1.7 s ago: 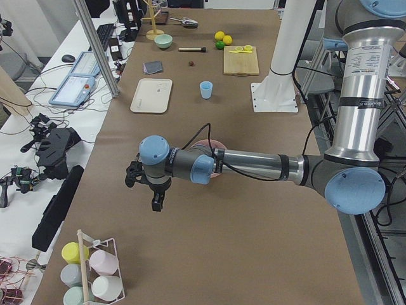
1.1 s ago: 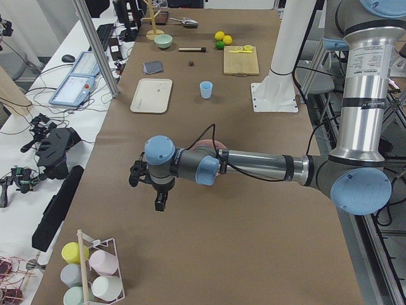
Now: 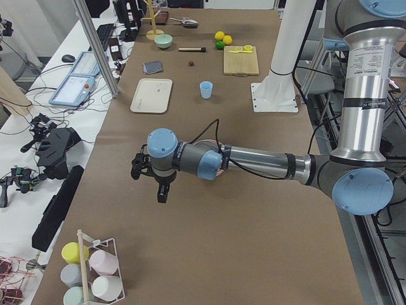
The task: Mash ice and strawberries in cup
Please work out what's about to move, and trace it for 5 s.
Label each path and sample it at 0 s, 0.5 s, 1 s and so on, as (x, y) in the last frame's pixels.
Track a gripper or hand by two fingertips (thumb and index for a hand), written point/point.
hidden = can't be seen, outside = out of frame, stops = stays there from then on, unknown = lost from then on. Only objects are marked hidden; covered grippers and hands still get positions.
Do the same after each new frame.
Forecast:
hand on the left: outside outside (58, 56)/(59, 62) (68, 55)/(71, 60) stops
hand on the right: outside outside (58, 19)/(63, 20) (78, 31)/(84, 29) (80, 32)/(86, 30) (80, 32)/(86, 30) (80, 32)/(86, 30) (80, 32)/(86, 30) (80, 32)/(86, 30) (80, 32)/(86, 30) (87, 27)/(93, 25)
robot's left gripper: (164, 199)/(169, 178) (166, 186)/(169, 165) (175, 169)/(176, 151) (192, 158)/(190, 142) (202, 163)/(199, 147) (206, 165)/(203, 149) (206, 164)/(204, 149) (206, 164)/(204, 150) (205, 163)/(204, 152) (205, 163)/(204, 153) (205, 161)/(204, 156)

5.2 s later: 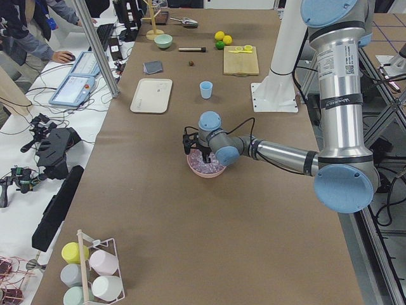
clear ice cube: (208, 161) (207, 157) (196, 136) (196, 113) (200, 91) (203, 88) (206, 86) hidden hidden hidden hidden
hand on the right: (90, 25)/(96, 22) (99, 28)/(107, 27) (100, 29)/(108, 28) (100, 29)/(108, 29) (100, 29)/(108, 29) (99, 29)/(107, 29) (99, 29)/(106, 29) (94, 33)/(100, 34) (85, 39)/(89, 42) (81, 41)/(86, 43) (78, 41)/(83, 44)
robot's left gripper: (205, 161)/(204, 156) (205, 157)/(204, 153) (195, 137)/(195, 133) (190, 109)/(189, 106) (200, 92)/(200, 89) (208, 87)/(207, 84) (207, 86)/(206, 83) (208, 87)/(206, 81) (209, 89)/(206, 78) (205, 101)/(204, 89) (198, 121)/(200, 108)

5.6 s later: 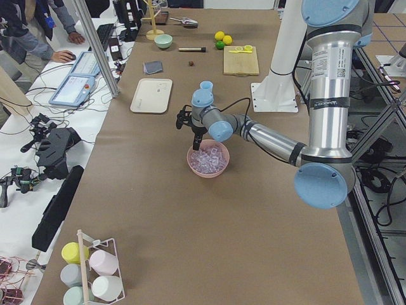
hand on the left: (70, 55)/(74, 59) (70, 55)/(74, 59) (70, 55)/(74, 59) (70, 55)/(74, 59) (70, 55)/(74, 59) (70, 55)/(74, 59) (70, 55)/(74, 59) (70, 54)/(75, 59) (63, 37)/(64, 42) (55, 20)/(54, 24) (49, 6)/(46, 11)
robot's left gripper: (197, 150)/(201, 135) (201, 167)/(206, 151) (202, 167)/(206, 151) (205, 157)/(209, 142) (207, 153)/(211, 140) (209, 154)/(212, 143) (210, 154)/(212, 145) (211, 155)/(212, 148) (211, 154)/(213, 147) stops

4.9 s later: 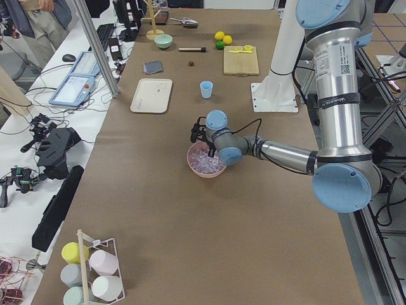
clear ice cube: (210, 156) (203, 139) (195, 123) (198, 99) (202, 85) (205, 83) (206, 85) hidden hidden hidden hidden
robot's left gripper: (212, 153)/(213, 148) (212, 149)/(213, 144) (200, 126)/(201, 121) (197, 98)/(198, 94) (202, 86)/(202, 82) (205, 85)/(204, 81) (205, 86)/(205, 80) (204, 93)/(204, 81) (200, 109)/(202, 96) (200, 136)/(205, 122) (203, 162)/(209, 146)

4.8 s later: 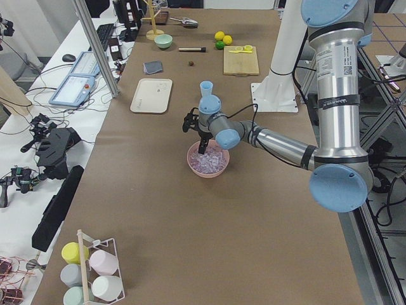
robot's left gripper: (202, 152)/(208, 137) (204, 166)/(210, 150) (205, 167)/(211, 152) (207, 163)/(213, 152) (208, 165)/(214, 154) (210, 167)/(216, 158) stops

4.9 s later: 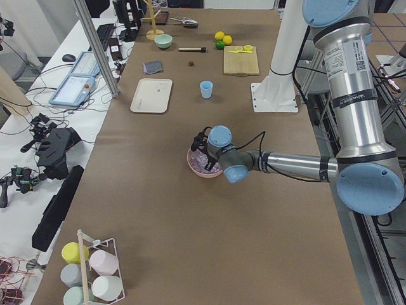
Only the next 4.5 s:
clear ice cube: (209, 165) (209, 165) (209, 165) (209, 165) (209, 165) (209, 164) (209, 163) (204, 154) (194, 138) (187, 118)
robot's left gripper: (210, 168)/(215, 159) (209, 162)/(213, 154) (209, 161)/(213, 153) (211, 161)/(215, 153) (212, 162)/(216, 154) (212, 162)/(215, 155) (213, 160)/(215, 156) (215, 157)/(216, 153) (204, 144)/(205, 140) (192, 116)/(193, 112)

